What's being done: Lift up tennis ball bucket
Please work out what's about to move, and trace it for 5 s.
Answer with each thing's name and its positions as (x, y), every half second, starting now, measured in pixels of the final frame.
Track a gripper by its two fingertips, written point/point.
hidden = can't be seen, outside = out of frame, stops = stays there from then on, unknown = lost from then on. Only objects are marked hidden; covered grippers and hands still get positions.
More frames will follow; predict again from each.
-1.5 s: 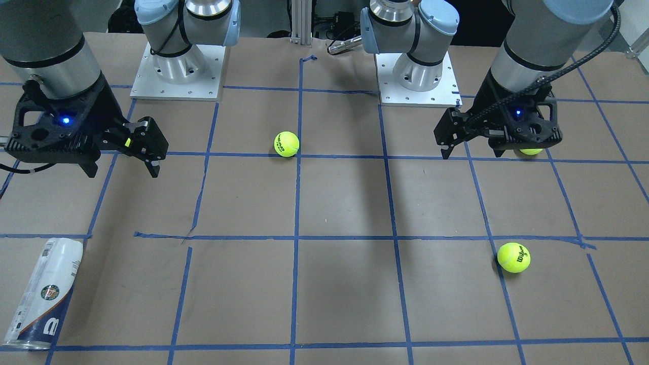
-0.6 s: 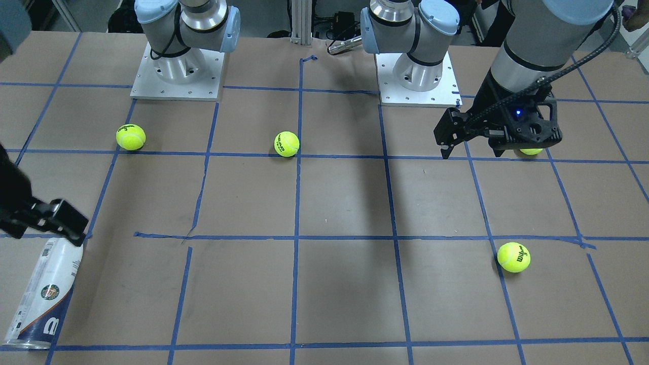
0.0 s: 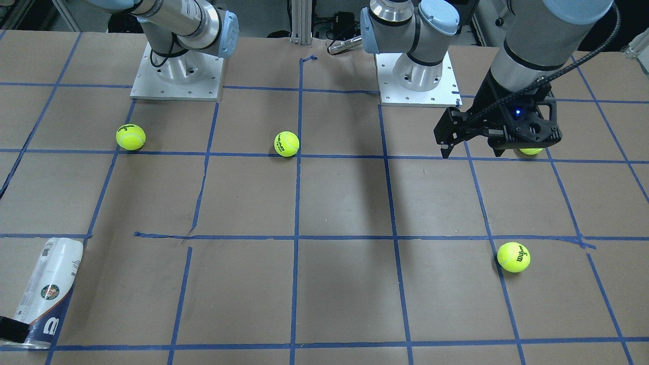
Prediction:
clear tennis ball can with white and blue label: (46, 293) (46, 293) (46, 293) (46, 293) (53, 281) (62, 269) (148, 269) (257, 257) (299, 256) (311, 252) (322, 247)
robot's left gripper: (493, 154)/(446, 156) (493, 154)/(446, 156) (493, 154)/(446, 156) (494, 154)/(446, 156) (497, 153)/(449, 155) (500, 153)/(453, 155) (516, 151)/(468, 156) (569, 144)/(520, 150) (582, 141)/(533, 149) stops
robot's right gripper: (23, 335)/outside (35, 349)/outside (52, 348)/(7, 344) (57, 344)/(12, 342) (52, 340)/(14, 339) (82, 318)/(37, 327) (210, 279)/(177, 309) (315, 254)/(303, 287) (355, 241)/(354, 271) (365, 229)/(366, 257) (365, 229)/(369, 256)

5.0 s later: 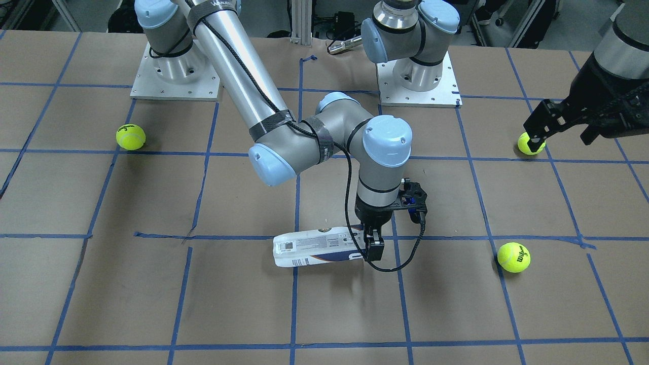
clear tennis ball can with white and blue label: (322, 247) (323, 248) (324, 248) (324, 248) (324, 248) (324, 248) (324, 248) (324, 248) (327, 251) (338, 262) (362, 281)
robot's left gripper: (581, 142)/(533, 149) (582, 142)/(533, 149) (562, 155)/(515, 159) (497, 210)/(461, 208) (452, 249)/(424, 244) (404, 253)/(378, 247) (384, 250)/(358, 244) (367, 248)/(342, 241) (359, 245)/(338, 242) (354, 258)/(349, 260) (374, 285)/(373, 286)
robot's right gripper: (365, 229)/(369, 256) (358, 231)/(358, 264) (267, 231)/(242, 274) (195, 202)/(146, 239) (162, 175)/(102, 196) (126, 147)/(63, 155) (150, 143)/(89, 139) (153, 146)/(93, 142) (152, 148)/(93, 144) stops

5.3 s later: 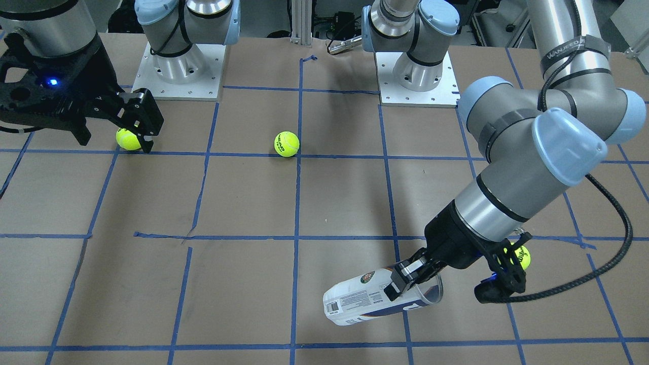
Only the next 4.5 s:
clear tennis ball can with white and blue label: (382, 296) (378, 287) (373, 280) (367, 276) (365, 275) stops
robot's left gripper: (392, 294)/(390, 295) (384, 283)/(381, 283) (363, 272)/(360, 272) (355, 272)/(353, 271) (350, 274)/(347, 273) (362, 267)/(327, 260) (384, 228)/(333, 220) (463, 188)/(409, 186) (505, 167)/(457, 171) (498, 153)/(451, 155)

